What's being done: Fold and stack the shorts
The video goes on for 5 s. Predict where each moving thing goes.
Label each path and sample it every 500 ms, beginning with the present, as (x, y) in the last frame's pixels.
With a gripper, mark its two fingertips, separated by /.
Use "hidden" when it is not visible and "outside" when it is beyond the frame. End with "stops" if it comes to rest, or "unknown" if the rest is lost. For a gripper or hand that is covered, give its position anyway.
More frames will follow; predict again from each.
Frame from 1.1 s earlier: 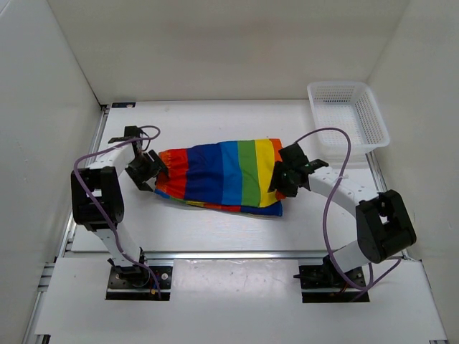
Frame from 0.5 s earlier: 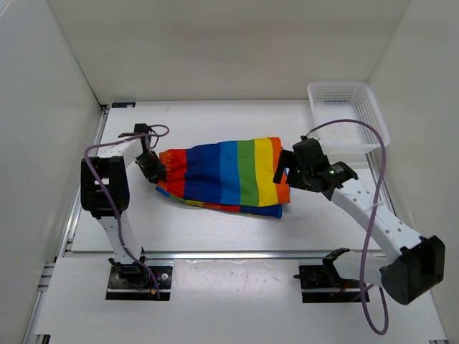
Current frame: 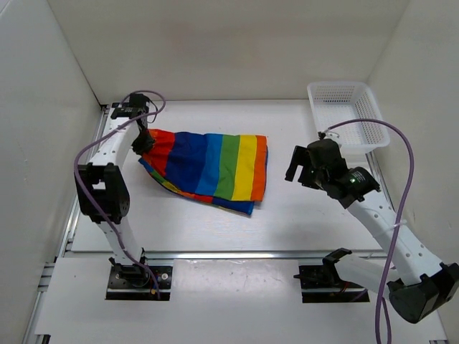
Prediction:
rainbow striped shorts: (209, 169) (212, 170) (214, 172) (214, 172) (214, 172) (214, 172) (215, 171) (220, 172) (224, 173) stops
robot's left gripper: (144, 154)/(146, 153) (152, 152)/(154, 152) (151, 161)/(153, 160) (155, 156)/(157, 155) (153, 155)/(155, 154) (154, 153)/(156, 153) (159, 144)/(161, 144) (220, 148)/(223, 148) (239, 165)/(243, 165) (227, 148)/(239, 146) (198, 163)/(198, 163)
robot's right gripper: (287, 173)/(312, 179) (261, 181)/(269, 183) (208, 147)/(209, 147) (192, 167)/(192, 167) (239, 131)/(246, 132) (259, 173)/(270, 177) (258, 181)/(259, 181) (253, 182)/(253, 182) (252, 182)/(252, 182) (255, 184)/(263, 185) (245, 165)/(248, 165)

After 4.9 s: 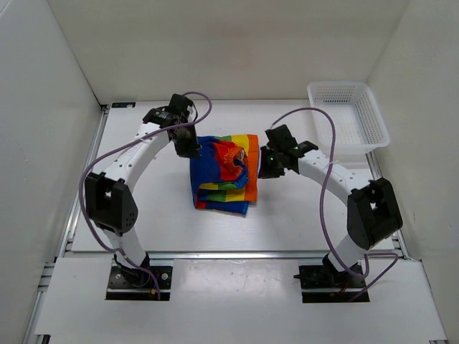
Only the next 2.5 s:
rainbow striped shorts: (224, 173) (224, 173) (235, 173) stops
robot's left gripper: (199, 157)/(199, 157) (202, 168)/(202, 168) (204, 168)/(204, 167) (209, 181)/(209, 181) (207, 183)/(207, 183) (191, 158)/(207, 156)
robot's right gripper: (258, 176)/(261, 176) (224, 153)/(226, 153) (244, 167)/(244, 167) (243, 151)/(247, 152) (243, 179)/(243, 179) (259, 142)/(283, 145)

